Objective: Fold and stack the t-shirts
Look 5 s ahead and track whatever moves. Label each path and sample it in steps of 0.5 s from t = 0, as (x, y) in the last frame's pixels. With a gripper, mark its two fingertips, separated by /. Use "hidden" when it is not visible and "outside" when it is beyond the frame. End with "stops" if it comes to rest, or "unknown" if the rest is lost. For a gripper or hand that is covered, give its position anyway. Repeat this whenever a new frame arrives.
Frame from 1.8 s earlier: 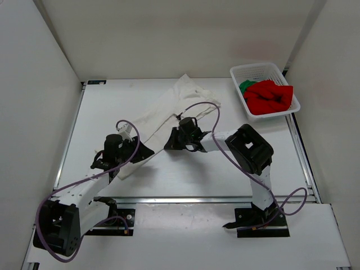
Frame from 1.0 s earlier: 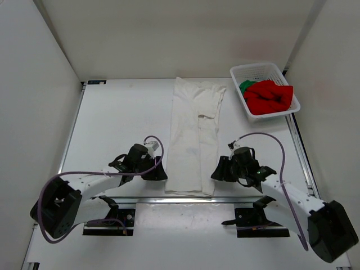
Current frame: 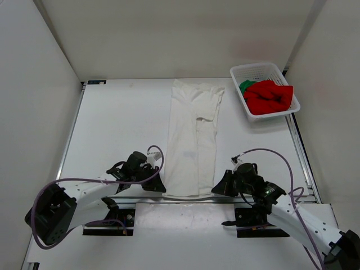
white t-shirt: (192, 138) (193, 129) (194, 123) (194, 122) (194, 122) (192, 131) stops
robot's left gripper: (166, 190)/(166, 190) (170, 155)/(170, 155) (170, 127)/(170, 127) (168, 120)/(172, 117) (175, 150)/(176, 149) (170, 163)/(172, 163) (173, 166)/(176, 165) (170, 167)/(173, 167) (160, 168)/(165, 167) (163, 168)/(168, 167) (167, 168)/(167, 168)
robot's right gripper: (212, 191)/(213, 192) (220, 159)/(221, 160) (216, 126)/(217, 126) (215, 121)/(222, 124) (209, 150)/(210, 150) (210, 158)/(212, 158) (192, 148)/(193, 148) (195, 127)/(196, 127) (193, 139)/(194, 139) (212, 170)/(221, 171) (213, 169)/(214, 170)

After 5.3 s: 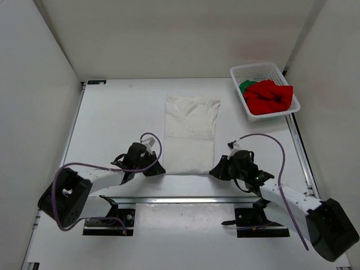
white t-shirt: (190, 134) (190, 143) (193, 132) (191, 122) (189, 122) (188, 122) (189, 123) (185, 119) (149, 110) (101, 103) (101, 99)
robot's left gripper: (165, 171)/(165, 171) (160, 161)/(160, 161) (169, 117)/(169, 117) (161, 109)/(164, 106) (176, 117)/(179, 115) (169, 144)/(174, 142) (154, 133)/(165, 127) (171, 120)/(171, 120) (109, 105)/(109, 105) (93, 117)/(93, 117) (94, 116)/(95, 107)
robot's right gripper: (209, 173)/(211, 173) (211, 171)/(212, 172) (218, 116)/(219, 116) (210, 104)/(215, 105) (207, 116)/(208, 116) (207, 134)/(210, 135) (205, 142)/(214, 143) (206, 146)/(214, 147) (205, 148)/(212, 149) (203, 151)/(210, 151) (203, 153)/(212, 153)

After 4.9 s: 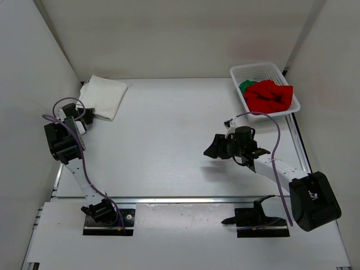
red t-shirt: (268, 97) (268, 97) (268, 97) (268, 97) (268, 97) (268, 97) (257, 87) (226, 91) (194, 129) (193, 137) (194, 137)
robot's left gripper: (93, 113)/(93, 109) (107, 115)/(114, 104) (163, 109)/(163, 109) (158, 112)/(158, 112) (177, 134)/(181, 134) (175, 159)/(181, 159) (175, 156)/(179, 155) (155, 138)/(159, 135) (141, 139)/(145, 135) (152, 138)/(157, 135) (154, 122)/(156, 120)
robot's right gripper: (204, 153)/(212, 153) (209, 152)/(210, 152) (205, 139)/(207, 139) (206, 136)/(208, 136) (252, 99)/(257, 101) (263, 94)/(273, 100) (261, 87)/(263, 88) (233, 19)/(235, 18) (216, 115)/(217, 115) (225, 108)/(239, 113) (202, 158)/(213, 157)

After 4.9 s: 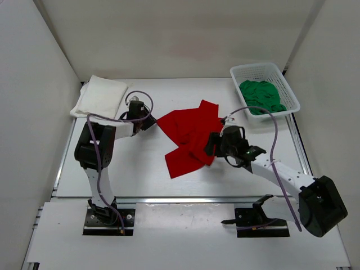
red t-shirt: (193, 137) (195, 136) (190, 139) (182, 141) (181, 141) (181, 141) (188, 141) (188, 141) (188, 141) (188, 128) (180, 124)
robot's left gripper: (153, 123)/(156, 121) (157, 121)/(157, 121) (144, 132)/(144, 132) (134, 141)/(134, 141) (139, 143)/(139, 143) (140, 144)/(140, 144) (138, 145)/(138, 145) (142, 146)/(142, 146) (142, 145)/(142, 145) (149, 125)/(149, 125) (85, 58)/(85, 58)
robot's right gripper: (205, 149)/(216, 149) (208, 163)/(221, 164) (208, 161)/(211, 162) (205, 101)/(207, 102) (186, 146)/(195, 144) (198, 167)/(201, 167) (230, 155)/(238, 157) (226, 174)/(234, 176) (226, 178)/(230, 179) (233, 147)/(235, 147) (269, 44)/(272, 45)

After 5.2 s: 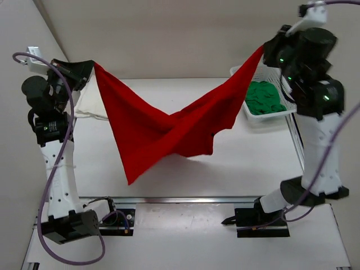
red t-shirt: (174, 126) (177, 135) (177, 137) (176, 136) (178, 132) (179, 129) (179, 129) (185, 126) (203, 118) (197, 134) (183, 71)
robot's left gripper: (93, 61)/(93, 61) (139, 105)/(139, 105) (152, 124)/(155, 122) (144, 154)/(144, 154) (147, 112)/(150, 110) (137, 145)/(140, 143) (137, 142)/(138, 141) (139, 127)/(139, 127) (98, 71)/(98, 71) (126, 97)/(126, 97) (112, 32)/(112, 32)
robot's right gripper: (261, 45)/(264, 45) (233, 95)/(235, 95) (237, 117)/(238, 117) (225, 134)/(227, 134) (225, 155)/(226, 156) (223, 158)/(224, 158) (222, 157)/(224, 157) (228, 143)/(230, 143) (262, 63)/(264, 63) (243, 74)/(245, 75) (260, 11)/(261, 11)

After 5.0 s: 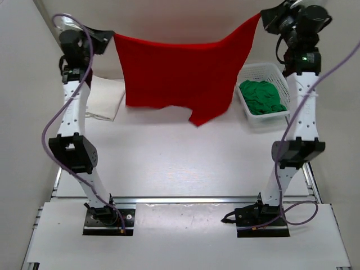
red t-shirt: (183, 72) (182, 76) (181, 119) (181, 124) (183, 128) (182, 121) (182, 118) (182, 118) (182, 118) (182, 120) (182, 126)
robot's left gripper: (112, 32)/(112, 32) (104, 81)/(104, 81) (116, 143)/(116, 143) (115, 147)/(115, 147) (120, 142)/(120, 142) (117, 126)/(117, 126) (118, 126)/(118, 126) (115, 121)/(116, 118) (119, 148)/(122, 143) (124, 138)/(124, 138) (116, 149)/(116, 149)
robot's right gripper: (260, 11)/(262, 11) (244, 85)/(246, 85) (238, 157)/(239, 158) (232, 175)/(234, 175) (240, 159)/(241, 160) (231, 124)/(233, 124) (230, 107)/(231, 107) (227, 105)/(233, 107) (236, 148)/(242, 152) (239, 145)/(241, 146) (244, 156)/(245, 157)

